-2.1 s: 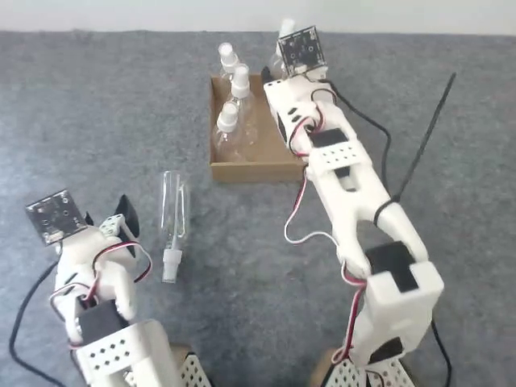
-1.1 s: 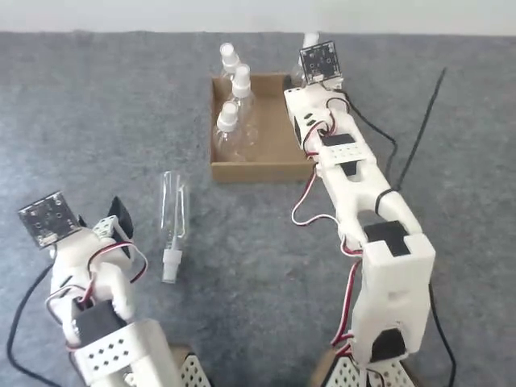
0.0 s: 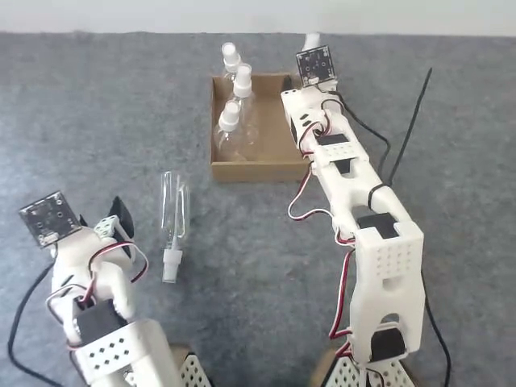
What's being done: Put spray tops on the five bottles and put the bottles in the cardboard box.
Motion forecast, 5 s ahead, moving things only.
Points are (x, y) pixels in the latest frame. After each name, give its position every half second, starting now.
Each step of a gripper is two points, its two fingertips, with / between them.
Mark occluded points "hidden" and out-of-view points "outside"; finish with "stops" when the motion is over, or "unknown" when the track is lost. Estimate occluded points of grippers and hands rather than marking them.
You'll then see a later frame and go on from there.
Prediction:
left gripper: (81, 214)/(117, 196) (81, 214)/(117, 196) (81, 214)/(118, 196) (81, 214)/(118, 196) (81, 214)/(118, 196) (81, 214)/(118, 196) (81, 214)/(118, 196) (81, 214)/(118, 196) (81, 214)/(118, 195) (87, 215)/(124, 196) (74, 224)/(109, 201)
right gripper: (288, 76)/(319, 75) (289, 79)/(324, 73) (291, 82)/(329, 71) (290, 87)/(330, 71) (289, 94)/(329, 72) (289, 100)/(329, 75) (290, 105)/(331, 79) (291, 110)/(333, 82) (297, 116)/(338, 88) (309, 141)/(350, 112) (300, 173)/(350, 136)

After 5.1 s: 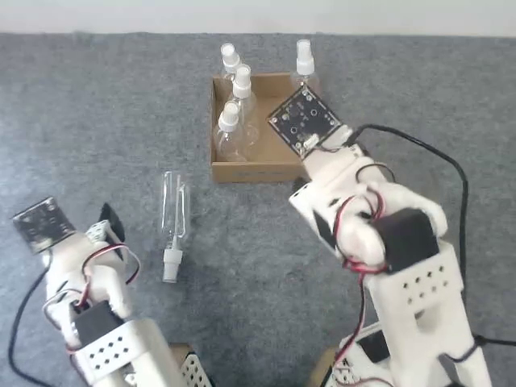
clear plastic bottle: (174, 209) (174, 209) (174, 209) hidden (174, 209) (174, 209) (169, 213) (167, 206) (192, 182) (215, 170) (238, 157)
white spray top with tube: (173, 246) (173, 246) (173, 246) (173, 246) (173, 246) (173, 246) (173, 249) (175, 245) (192, 229) (210, 216) (228, 203)
left gripper: (70, 226)/(106, 202) (51, 236)/(83, 208) (35, 246)/(65, 215) (26, 253)/(56, 220) (26, 254)/(55, 221) (26, 254)/(55, 221) (26, 254)/(55, 221) (26, 254)/(55, 221) (26, 254)/(55, 221) (50, 237)/(90, 211) (74, 220)/(125, 201)
right gripper: (297, 180)/(350, 140) (211, 200)/(258, 161) (150, 208)/(193, 173) (137, 206)/(180, 178) (145, 214)/(187, 193) (152, 219)/(192, 206) (154, 219)/(183, 210) (151, 208)/(181, 201) (174, 177)/(210, 173) (198, 163)/(233, 166) (221, 149)/(256, 158)

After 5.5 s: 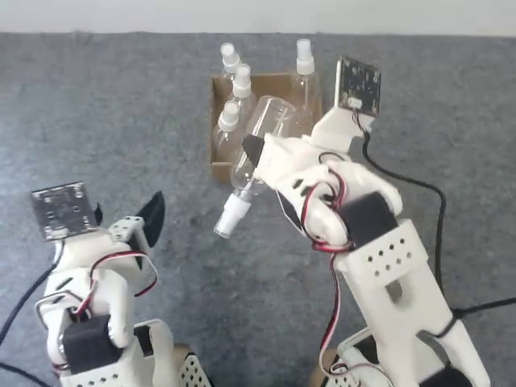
clear plastic bottle: (261, 145) (261, 154) (262, 157) (284, 164) (297, 193) (308, 214) (348, 216) (343, 221) (341, 223) hidden hidden
white spray top with tube: (246, 190) (245, 194) (238, 194) (217, 185) (221, 202) (212, 222) stops
left gripper: (98, 202)/(160, 191) (157, 211)/(215, 224) (192, 213)/(222, 228) (182, 201)/(194, 212) (186, 216)/(199, 226) (167, 228)/(197, 252) (148, 231)/(183, 249) (123, 235)/(168, 241) (103, 230)/(150, 224) stops
right gripper: (244, 135)/(280, 150) (246, 145)/(280, 160) (249, 149)/(280, 166) (268, 161)/(301, 177) (281, 199)/(322, 211) (285, 223)/(318, 222) (310, 229)/(344, 221) (326, 226)/(359, 207) (331, 242)/(350, 211) (340, 251)/(345, 214) (341, 250)/(340, 213)

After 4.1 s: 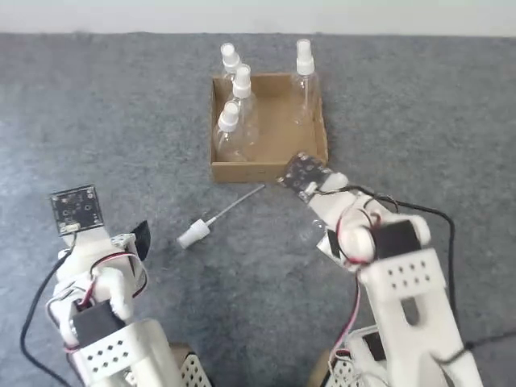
clear plastic bottle: (340, 223) hidden hidden hidden hidden hidden hidden hidden hidden (335, 210) (336, 200)
left gripper: (98, 229)/(147, 220) (100, 231)/(148, 222) (100, 231)/(148, 223) (100, 231)/(148, 223) (101, 231)/(149, 223) (101, 231)/(149, 223) (101, 231)/(149, 223) (101, 231)/(149, 223) (101, 231)/(149, 223) (108, 231)/(156, 227) (127, 231)/(174, 235)
right gripper: (332, 245)/(348, 211) (342, 252)/(344, 214) (341, 249)/(339, 212) (337, 247)/(341, 210) (331, 245)/(345, 211) (336, 247)/(342, 212) (344, 256)/(341, 217) (343, 259)/(341, 223) (328, 251)/(338, 221) (316, 235)/(341, 210) (319, 209)/(350, 198)

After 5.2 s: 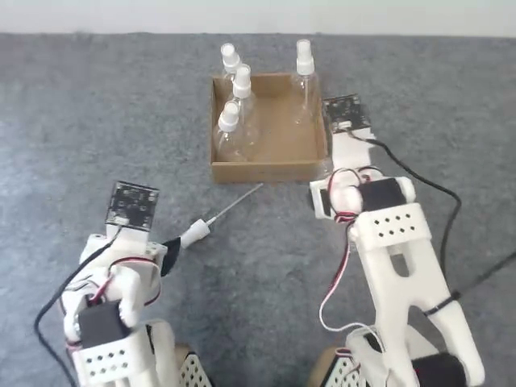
clear plastic bottle: (337, 196) (348, 194) stops
left gripper: (135, 231)/(181, 238) (157, 242)/(202, 255) (160, 245)/(204, 257) (148, 239)/(192, 248) (131, 220)/(174, 226) (143, 222)/(186, 232) (145, 224)/(188, 233) (125, 198)/(167, 198) (137, 201)/(178, 193) (159, 215)/(196, 202) (170, 220)/(198, 204)

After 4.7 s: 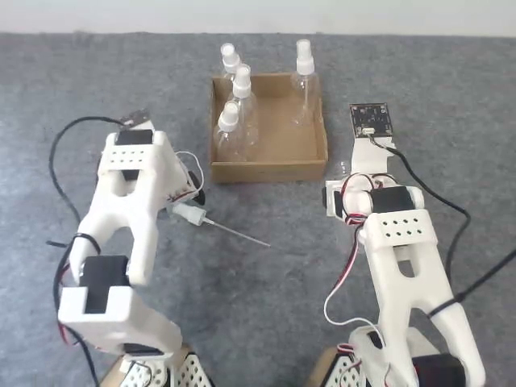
clear plastic bottle: (348, 198) (348, 198) (348, 198) (348, 198) (348, 198) (344, 199) (321, 204) (299, 212) (281, 223) (277, 226) (270, 230)
white spray top with tube: (211, 221) (211, 221) (209, 224) (205, 228) (194, 215) (172, 184) (155, 166) (143, 153) (149, 161) (168, 181) (171, 185)
left gripper: (168, 221)/(203, 205) (172, 220)/(195, 203) (174, 218)/(190, 202) (173, 215)/(187, 201) (162, 196)/(175, 184) (135, 161)/(148, 148) (106, 142)/(114, 126) (79, 132)/(86, 115) (83, 144)/(90, 128) (102, 159)/(112, 146) (108, 161)/(119, 149)
right gripper: (324, 193)/(362, 193) (324, 193)/(362, 193) (324, 193)/(362, 193) (324, 193)/(362, 193) (324, 193)/(362, 193) (320, 194)/(357, 192) (297, 198)/(334, 191) (272, 206)/(308, 194) (253, 219)/(286, 197) (249, 226)/(279, 198) (241, 231)/(267, 199)

